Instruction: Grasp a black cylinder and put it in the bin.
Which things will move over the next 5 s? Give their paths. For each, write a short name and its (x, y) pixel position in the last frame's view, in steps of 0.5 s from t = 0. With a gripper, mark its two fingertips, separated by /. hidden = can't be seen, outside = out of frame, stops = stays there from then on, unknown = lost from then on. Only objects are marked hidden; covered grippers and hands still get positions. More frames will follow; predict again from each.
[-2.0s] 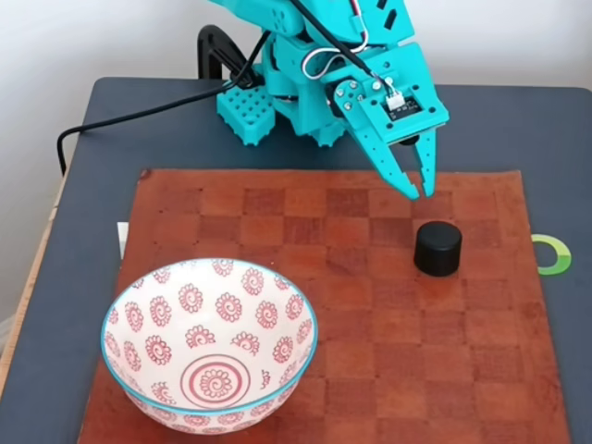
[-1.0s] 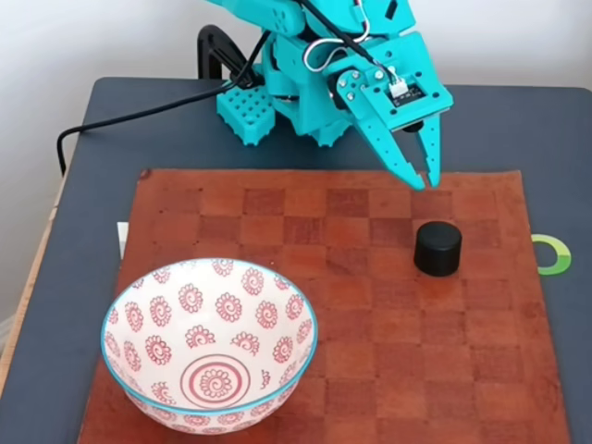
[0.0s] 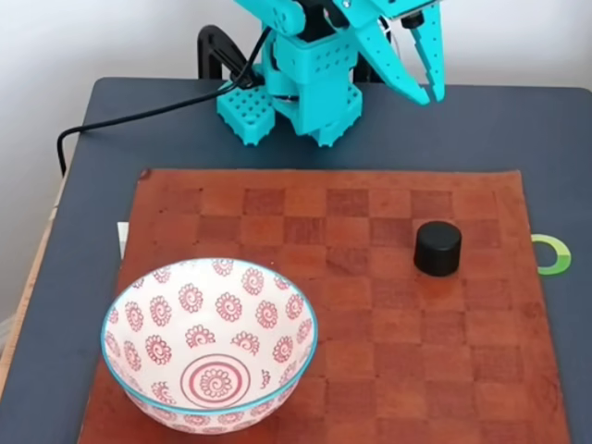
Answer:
black cylinder: (438, 248) (438, 248) (438, 248) (438, 248) (438, 248) (438, 248) (440, 246) (421, 233) (364, 208) (275, 257) (219, 314)
gripper: (433, 109)/(433, 109) (453, 151)/(453, 151) (471, 201)/(453, 205) (479, 226)/(435, 236) (471, 233)/(418, 244) (464, 242)/(412, 252) (468, 247)/(436, 253) (462, 218)/(430, 223) (403, 210)/(367, 216) (277, 227)/(238, 229) (256, 322)/(219, 325)

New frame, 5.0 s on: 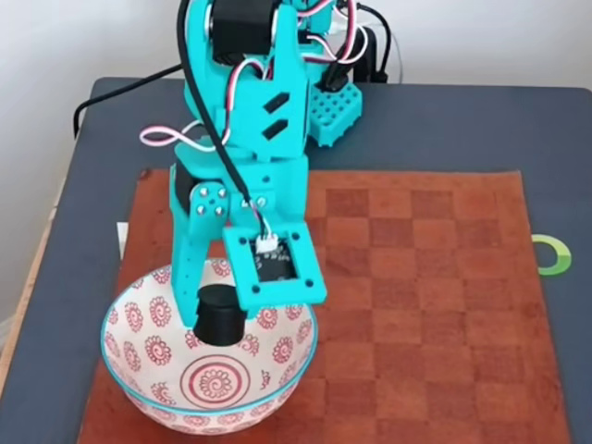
black cylinder: (219, 314) (210, 376) stops
gripper: (256, 322)/(219, 325) (250, 330)/(192, 336) (255, 226)/(228, 228) (312, 125)/(312, 125) (377, 99)/(377, 99) (398, 84)/(398, 84) (423, 105)/(423, 105) (457, 144)/(457, 144) (460, 180)/(460, 180) (449, 197)/(449, 197) (434, 198)/(434, 198)

